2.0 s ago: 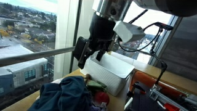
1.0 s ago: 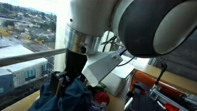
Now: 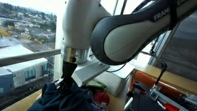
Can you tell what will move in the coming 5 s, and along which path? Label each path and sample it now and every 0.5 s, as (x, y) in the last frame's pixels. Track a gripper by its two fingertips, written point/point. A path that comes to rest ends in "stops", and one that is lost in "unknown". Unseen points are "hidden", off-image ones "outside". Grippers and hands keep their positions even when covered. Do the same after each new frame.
dark teal garment: (63, 99) (70, 89) (82, 73) (101, 52) (106, 44) (115, 35) (112, 48) (114, 57) (112, 66) (110, 72) (110, 72)
gripper: (74, 91)/(66, 97) (83, 61)/(80, 62) (101, 30)/(99, 30) (112, 27)/(110, 26) (119, 18)/(117, 17) (122, 11)/(120, 10) (118, 27)/(116, 26) (118, 43)/(116, 42) (119, 41)/(112, 40) (111, 44)/(100, 43) (96, 68)/(81, 73)

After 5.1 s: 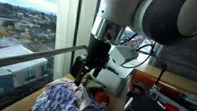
purple checkered garment: (66, 101) (66, 101) (66, 103) (69, 100) (77, 86) (88, 55) (99, 34) (110, 42) (115, 53) (112, 64) (108, 68)
pale pink garment: (65, 92) (65, 92) (65, 94) (67, 92) (78, 80) (88, 52) (97, 34) (108, 41) (115, 52) (116, 63) (117, 70)
plush red radish: (99, 93) (99, 93) (99, 93) (100, 91) (103, 90) (106, 89) stops
gripper: (94, 76)/(77, 83) (86, 96)/(69, 109) outside (81, 110)/outside (83, 78)/(82, 78) (90, 40)/(90, 40) (109, 4)/(109, 4) (120, 12)/(120, 12) (116, 44)/(116, 44) (117, 55)/(114, 55) (118, 41)/(111, 38)

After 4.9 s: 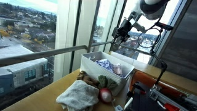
light grey towel: (78, 96) (78, 96) (78, 96) (78, 96) (78, 98) (76, 99) (78, 65) (97, 34) (104, 49) (105, 60) (104, 58)
gripper: (118, 46)/(112, 44) (112, 40)/(102, 36) (98, 62)/(87, 64) (89, 86)/(78, 97) (86, 95)/(76, 107) (84, 96)/(80, 101) (86, 64)/(84, 65) (102, 31)/(100, 31) (108, 50)/(106, 50) (109, 53)/(104, 53) (105, 39)/(95, 39)

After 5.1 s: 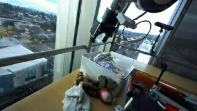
white knitted cloth: (76, 99) (76, 99) (76, 99) (76, 99) (75, 99) (74, 98) (73, 100) (76, 78) (88, 52) (99, 42) (102, 46)
plush red radish: (106, 89) (106, 89) (106, 89) (106, 89) (106, 89) (106, 89) (104, 89) (103, 89) stops
gripper: (103, 42)/(92, 42) (95, 66)/(84, 73) (91, 86)/(80, 96) (88, 89)/(78, 100) (86, 90)/(79, 97) (84, 92)/(82, 93) (81, 94)/(81, 94) (81, 56)/(81, 56) (100, 28)/(100, 28) (110, 23)/(110, 23) (109, 32)/(109, 32)

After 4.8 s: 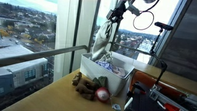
white knitted cloth: (102, 42) (104, 52) (106, 60) (105, 61) (105, 61) (105, 61) (105, 61) (105, 61) (105, 61) hidden (105, 61)
plush red radish: (102, 89) (102, 89) (102, 89) (102, 89) (102, 89) (102, 89) (102, 89) (102, 90) (101, 90) (96, 81) (97, 54)
brown plush animal: (84, 86) (84, 86) (84, 86) (84, 86) (84, 86) (84, 86) (84, 86) (84, 86) (84, 86) (80, 87) (78, 87)
gripper: (110, 25)/(110, 25) (110, 46)/(110, 46) (114, 54)/(112, 54) (112, 47)/(104, 48) (111, 61)/(102, 65) (110, 76)/(101, 84) (107, 86)/(99, 97) (105, 89)/(98, 100) (101, 93)/(96, 100) (93, 82)/(91, 84) (100, 47)/(98, 47)

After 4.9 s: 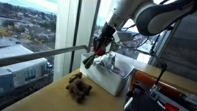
plush red radish: (95, 55) (109, 47) (111, 58) (110, 58) (111, 59) (112, 59) hidden (112, 59) hidden hidden (112, 60)
brown plush animal: (78, 87) (78, 87) (78, 87) (78, 87) (78, 87) (78, 87) (78, 87) (77, 90) (77, 90) (85, 74) (98, 45)
gripper: (98, 50)/(96, 51) (111, 44)/(109, 44) (111, 61)/(109, 61) (111, 55)/(104, 57) (105, 38)/(95, 38) (93, 55)/(82, 59) (85, 76)/(73, 84) (81, 92)/(71, 101) (76, 95)/(72, 98) (81, 75)/(79, 76) (98, 41)/(96, 41)

